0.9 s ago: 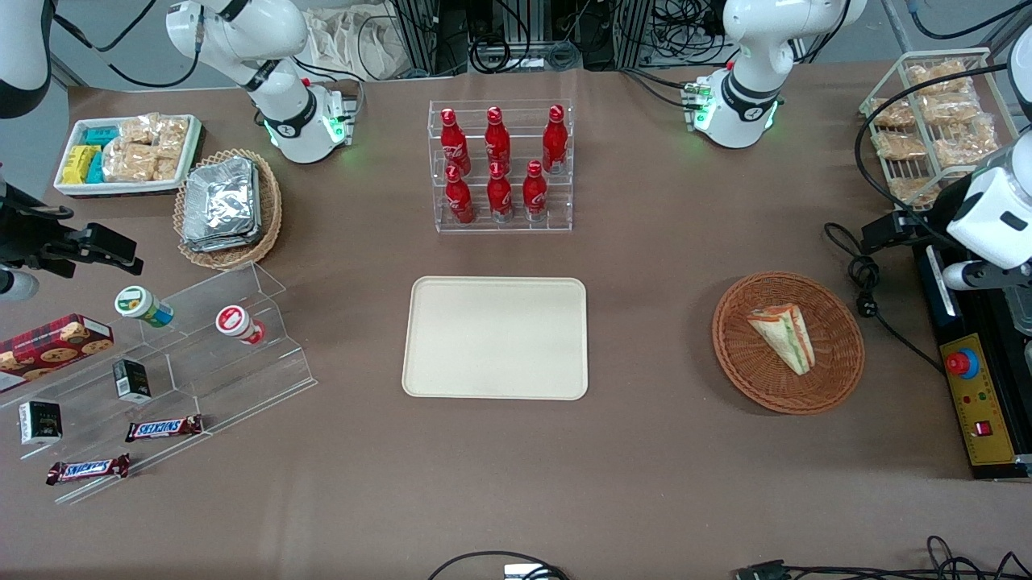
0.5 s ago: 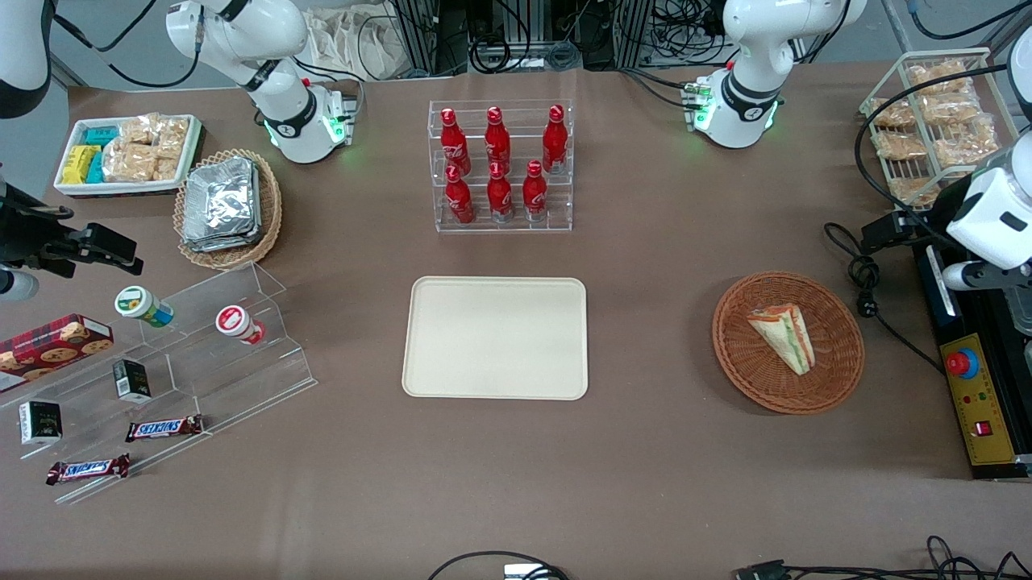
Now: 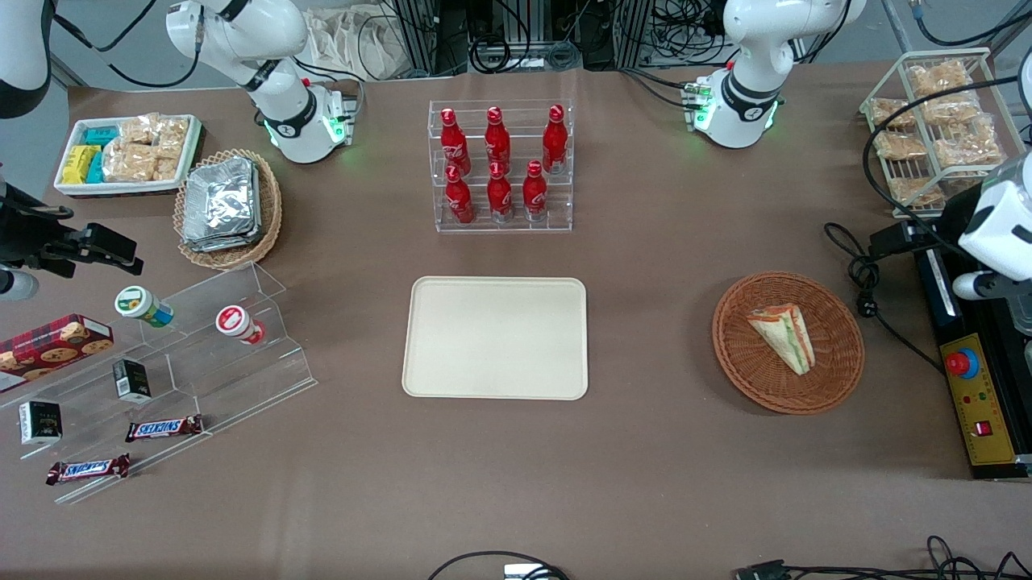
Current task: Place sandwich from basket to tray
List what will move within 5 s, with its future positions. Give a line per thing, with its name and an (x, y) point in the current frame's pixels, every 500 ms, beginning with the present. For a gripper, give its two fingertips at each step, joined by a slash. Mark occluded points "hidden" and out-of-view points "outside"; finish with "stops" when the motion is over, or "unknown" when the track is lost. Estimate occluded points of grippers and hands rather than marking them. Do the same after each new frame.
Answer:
wrapped triangular sandwich: (784, 335) (784, 335) (784, 335) (784, 335) (784, 335) (784, 335) (787, 338) (795, 340) (704, 325) hidden hidden
gripper: (874, 254)/(937, 246) (856, 287)/(913, 276) (830, 326)/(879, 312) (793, 351)/(836, 336) (771, 350)/(811, 334) (765, 341)/(804, 325) (775, 338)/(791, 331) (783, 339)/(799, 334) (694, 334)/(705, 334) (607, 323)/(618, 323) (564, 321)/(574, 322)

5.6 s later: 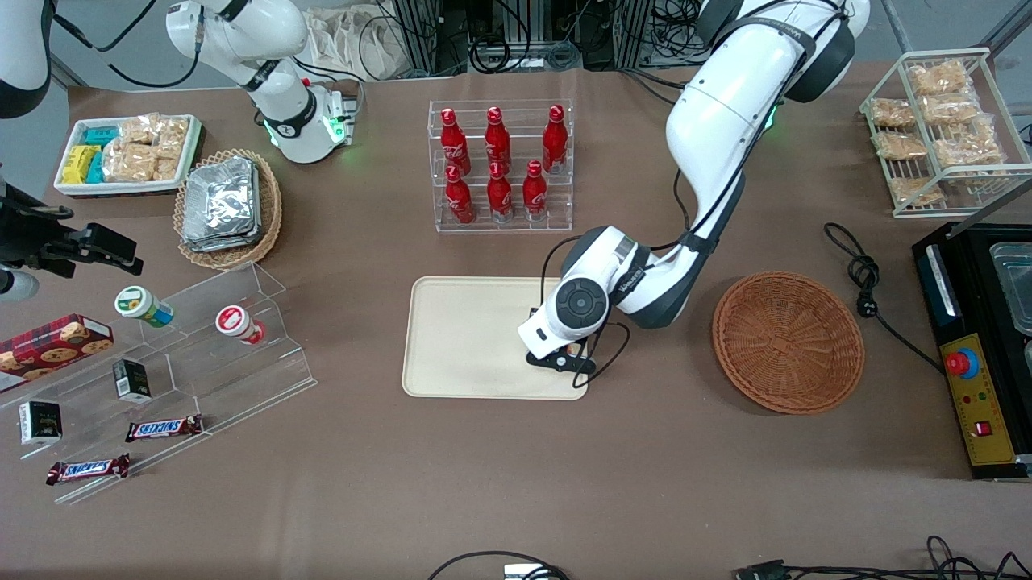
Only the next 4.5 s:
gripper: (557, 324)/(565, 325) (545, 328)/(574, 332) (572, 346)/(621, 349) (684, 310)/(745, 304) (822, 267)/(893, 262) (878, 256)/(948, 253) (866, 246)/(934, 243) stops

